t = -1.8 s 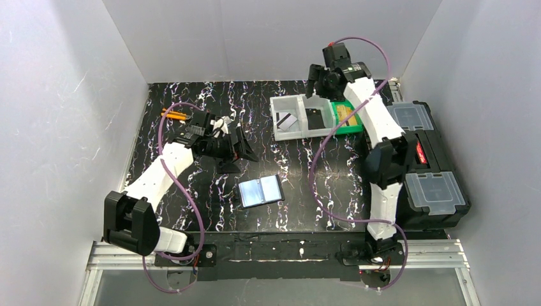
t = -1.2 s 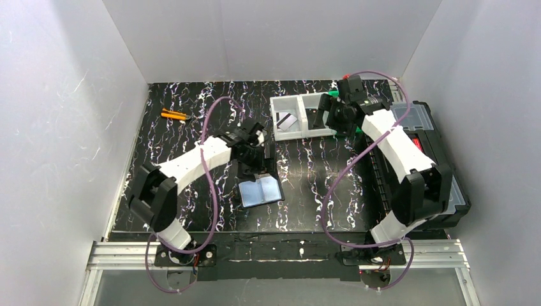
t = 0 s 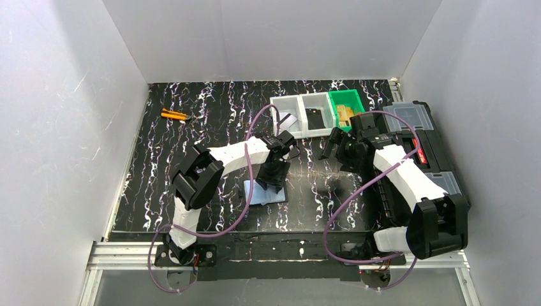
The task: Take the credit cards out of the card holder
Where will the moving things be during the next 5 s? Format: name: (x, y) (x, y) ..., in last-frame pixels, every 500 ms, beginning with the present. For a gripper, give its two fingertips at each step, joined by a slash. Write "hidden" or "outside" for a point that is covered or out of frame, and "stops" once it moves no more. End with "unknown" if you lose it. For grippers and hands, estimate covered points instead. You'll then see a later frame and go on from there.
left gripper: (264, 189)/(277, 191) (247, 184)/(263, 186) (244, 189)/(250, 189) (243, 191)/(249, 191) (243, 191)/(249, 191) (243, 191)/(249, 191) (243, 191)/(249, 191) (243, 191)/(249, 191) (245, 190)/(251, 190) (252, 188)/(259, 188) (258, 186)/(267, 186)
right gripper: (321, 157)/(341, 169) (302, 168)/(321, 176) (288, 185)/(297, 193) (283, 189)/(290, 193) (278, 189)/(284, 191) (273, 189)/(280, 190) (269, 188)/(279, 188) (264, 186)/(278, 187) (261, 185)/(279, 187) (267, 185)/(282, 188) (274, 185)/(285, 188)

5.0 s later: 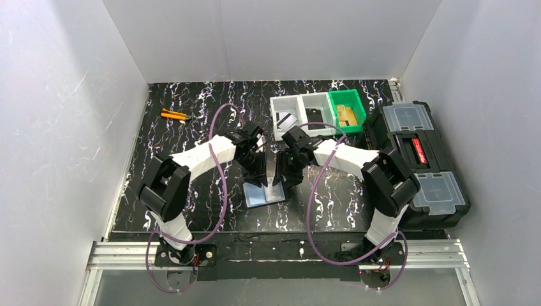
right gripper: (274, 185)/(285, 188) (277, 186)/(287, 191) (280, 185)/(289, 192) (281, 186)/(290, 193) (279, 191)/(286, 195) (279, 193)/(285, 196) (281, 194)/(285, 196) (281, 193)/(285, 196) (275, 190)/(283, 193) (270, 187)/(281, 191) (267, 184)/(281, 188)

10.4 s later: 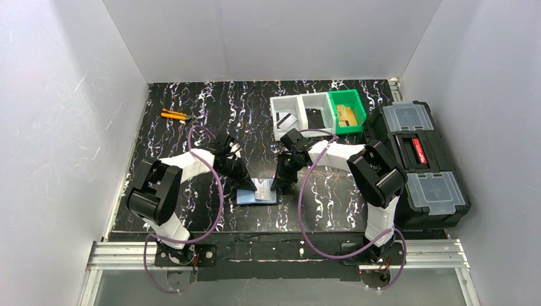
white credit card: (262, 189) (260, 180) (258, 170) (257, 160) (267, 146) (277, 131) (286, 121) (287, 123) stops
left gripper: (253, 190)/(257, 189) (252, 181)/(256, 180) (251, 173)/(254, 171) (250, 165)/(253, 162) (247, 167)/(255, 160) (244, 169)/(256, 157) (242, 171)/(258, 156) (241, 172)/(257, 159) (240, 174)/(256, 162) (245, 179)/(259, 170) (253, 185)/(264, 180)
right gripper: (271, 189)/(276, 189) (267, 180)/(275, 184) (263, 170)/(274, 179) (260, 160)/(273, 173) (267, 148)/(277, 157) (274, 136)/(281, 141) (282, 123)/(286, 124) (284, 116)/(288, 118) (278, 110)/(293, 116) (283, 119)/(302, 128) (293, 135)/(312, 145)

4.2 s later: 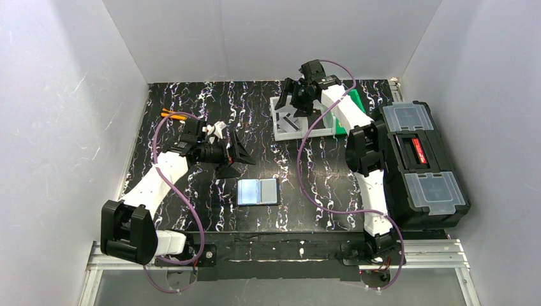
black card holder with clear sleeves: (258, 192) (258, 192) (258, 192) (258, 192) (262, 191) (266, 190) (270, 189) (271, 188) stops
dark grey credit card: (268, 191) (268, 191) (268, 191) (268, 191) (272, 191) (276, 192) (280, 192) (281, 189) (283, 186) stops
left gripper: (240, 175)/(255, 163) (247, 181)/(260, 173) (255, 186)/(266, 183) (262, 192)/(271, 193) (266, 192)/(274, 193) (270, 192)/(277, 192) (274, 191)/(279, 191) (274, 187)/(279, 187) (274, 183)/(278, 182) (272, 182)/(278, 181) (261, 182)/(273, 177)
right gripper: (276, 108)/(295, 116) (286, 124)/(305, 133) (296, 139)/(315, 150) (307, 155)/(325, 167) (301, 164)/(316, 175) (293, 173)/(304, 182) (287, 182)/(294, 188) (284, 180)/(291, 185) (282, 178)/(288, 181) stops

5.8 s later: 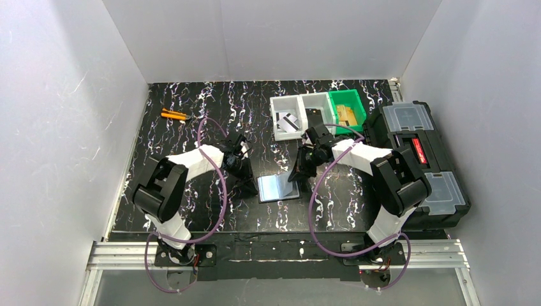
left gripper: (254, 194)/(258, 192) (255, 195)/(259, 193) (256, 187)/(261, 185) (256, 178)/(264, 177) (267, 181)/(275, 180) (278, 185)/(286, 183) (277, 186)/(282, 186) (276, 187)/(280, 187) stops
right gripper: (288, 180)/(292, 181) (266, 179)/(274, 182) (267, 175)/(279, 179) (269, 170)/(284, 175) (282, 179)/(292, 183) (294, 188)/(299, 191) (297, 189)/(301, 192) (295, 191)/(299, 193) stops

